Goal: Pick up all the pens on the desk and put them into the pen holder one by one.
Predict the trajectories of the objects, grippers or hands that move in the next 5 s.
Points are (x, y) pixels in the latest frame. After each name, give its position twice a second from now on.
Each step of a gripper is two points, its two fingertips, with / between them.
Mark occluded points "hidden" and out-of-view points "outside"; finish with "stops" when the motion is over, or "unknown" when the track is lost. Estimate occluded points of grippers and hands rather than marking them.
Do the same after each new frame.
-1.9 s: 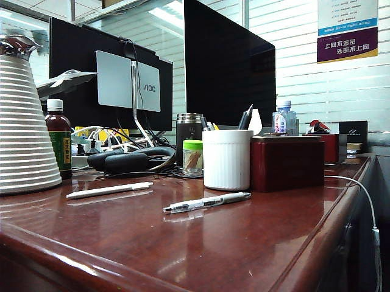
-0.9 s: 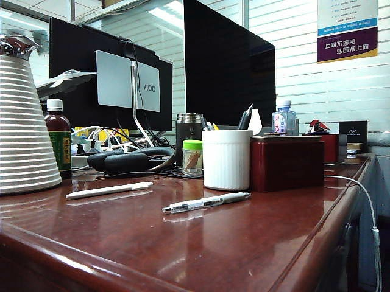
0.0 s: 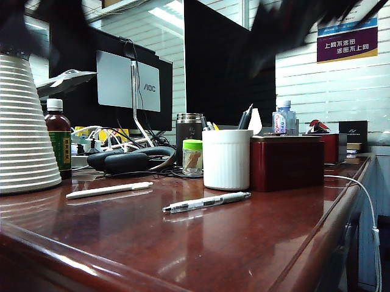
clear pen with grey grip: (207, 203) (207, 203) (207, 203) (211, 203) (218, 204) (198, 108) (191, 27) (211, 63) (211, 101) (217, 118) (223, 140)
robot's left gripper: (53, 67)/(95, 61) (58, 135)/(101, 132) (67, 150)/(109, 146) (68, 149)/(110, 146) (67, 150)/(109, 146) (67, 150)/(109, 146) (67, 150)/(109, 146) (67, 147)/(110, 144) (68, 143)/(111, 141) (69, 142)/(111, 140) (67, 141)/(109, 142)
robot's right gripper: (230, 76)/(247, 71) (205, 151)/(216, 138) (226, 201)/(228, 186) (203, 214)/(206, 197) (206, 208)/(206, 207) (167, 103)/(169, 103) (179, 2)/(181, 2) (207, 54)/(209, 55) (202, 94)/(204, 94) (211, 95)/(213, 95) (199, 84)/(215, 85)

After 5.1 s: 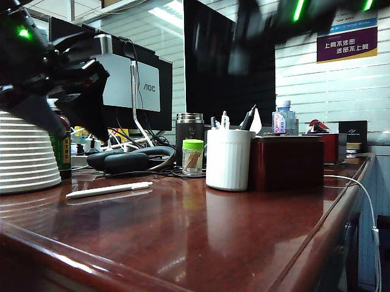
white pen: (110, 190) (110, 190) (110, 190) (113, 186) (144, 139) (194, 73) (213, 69) (229, 95) (232, 111) (229, 141) (229, 142)
robot's left gripper: (68, 137)/(109, 139) (113, 142)/(148, 134) (107, 178)/(142, 175) (103, 192)/(137, 191) (130, 183)/(131, 183) (190, 32)/(191, 31) (216, 70)/(217, 69) (230, 92)/(231, 91) (231, 116)/(233, 116) (224, 120)/(244, 110) (223, 7)/outside
robot's right gripper: (202, 51)/(219, 54) outside outside outside outside outside outside outside outside outside outside

